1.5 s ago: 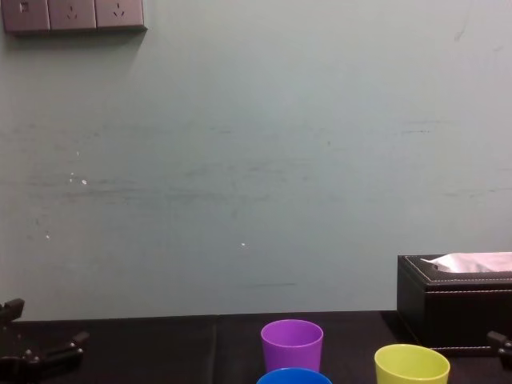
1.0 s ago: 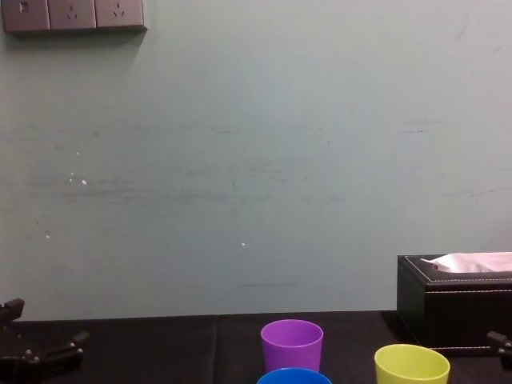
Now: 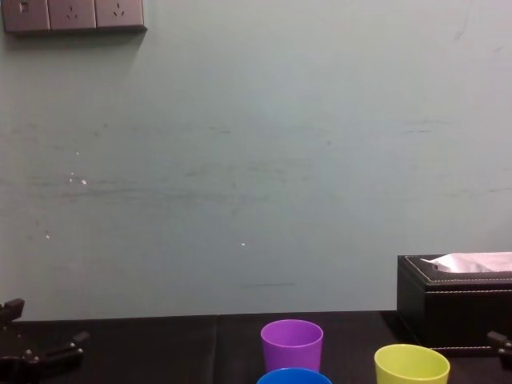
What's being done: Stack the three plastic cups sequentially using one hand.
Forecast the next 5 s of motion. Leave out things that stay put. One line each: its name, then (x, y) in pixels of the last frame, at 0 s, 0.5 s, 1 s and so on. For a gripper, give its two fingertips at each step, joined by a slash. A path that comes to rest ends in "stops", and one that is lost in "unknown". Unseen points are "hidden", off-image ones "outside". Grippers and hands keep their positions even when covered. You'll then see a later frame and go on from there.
right gripper: (490, 337)/(510, 317) outside outside outside outside (411, 382)/(465, 382) (395, 382)/(447, 382) (386, 382)/(437, 382) (383, 382)/(433, 382) (379, 382)/(425, 382) (373, 382)/(415, 382)

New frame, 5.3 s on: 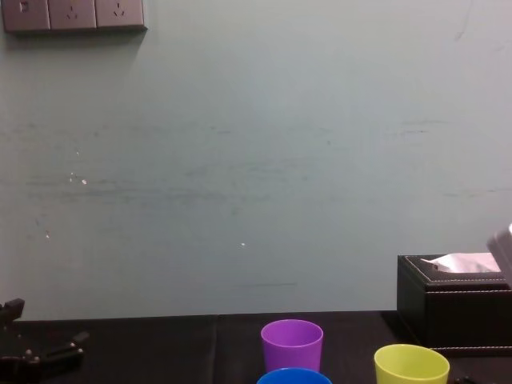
yellow plastic cup: (410, 382) (410, 382) (410, 382) (409, 382) (401, 328) (344, 270) (303, 266) (289, 274) (288, 282) (288, 290) (288, 296)
right gripper: (368, 382)/(408, 382) (362, 382)/(400, 382) (366, 382)/(388, 382) (369, 382)/(387, 382) (363, 334)/(382, 320) (310, 274)/(330, 263) (270, 270)/(290, 259) (256, 280)/(276, 268) (256, 288)/(276, 275) (256, 295)/(276, 282) (256, 302)/(276, 289)

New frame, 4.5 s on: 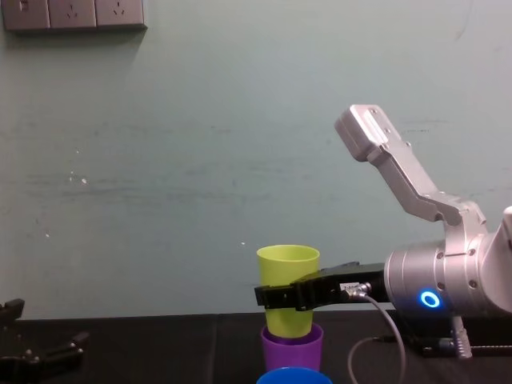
yellow plastic cup: (288, 290) (288, 296) (288, 303) (288, 311) (290, 326) (291, 341) (292, 354) stops
right gripper: (256, 295)/(276, 282) (256, 302)/(276, 289) (256, 309)/(276, 296) (260, 314)/(283, 299) (283, 310)/(318, 292) (305, 305)/(353, 285) (324, 307)/(382, 287) (331, 337)/(385, 324) (338, 366)/(388, 362) (326, 382)/(372, 382) (295, 382)/(339, 382)

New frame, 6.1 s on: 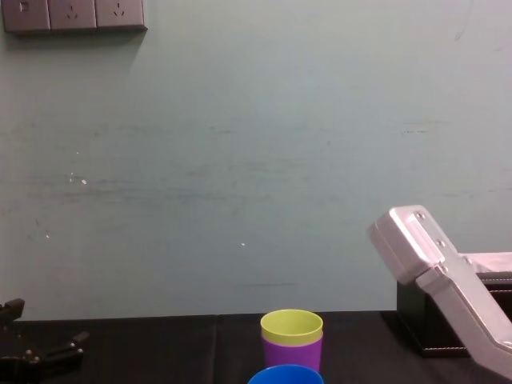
blue plastic cup: (288, 382) (294, 382) (294, 382) (294, 382) (294, 382) (293, 382) (292, 382) (294, 382) (298, 361) (302, 303) (297, 280)
right gripper: (260, 382)/(301, 382) (262, 382)/(303, 382) (270, 382)/(312, 382) (263, 382)/(302, 382) (256, 382)/(292, 382) (251, 382)/(282, 382) (251, 382)/(274, 382) (253, 382)/(274, 382) (256, 365)/(278, 361) (259, 316)/(284, 302) (257, 293)/(281, 279)

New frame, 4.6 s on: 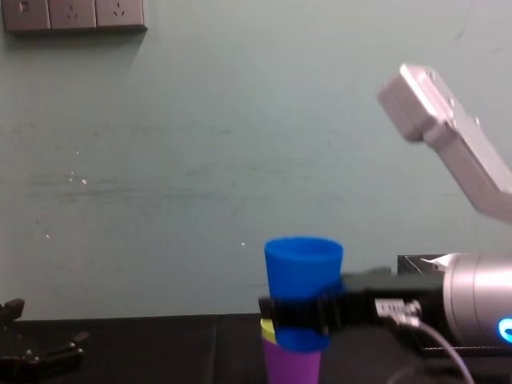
blue plastic cup: (303, 292) (296, 276) (289, 261) (291, 273) (292, 285) (292, 310) (292, 335) (292, 345) stops
right gripper: (260, 306)/(285, 290) (256, 290)/(280, 276) (252, 274)/(274, 262) (256, 286)/(278, 273) (258, 298)/(279, 284) (256, 301)/(292, 282) (254, 305)/(305, 279) (277, 310)/(336, 283) (317, 316)/(380, 290) (356, 322)/(423, 297) (369, 330)/(439, 307)

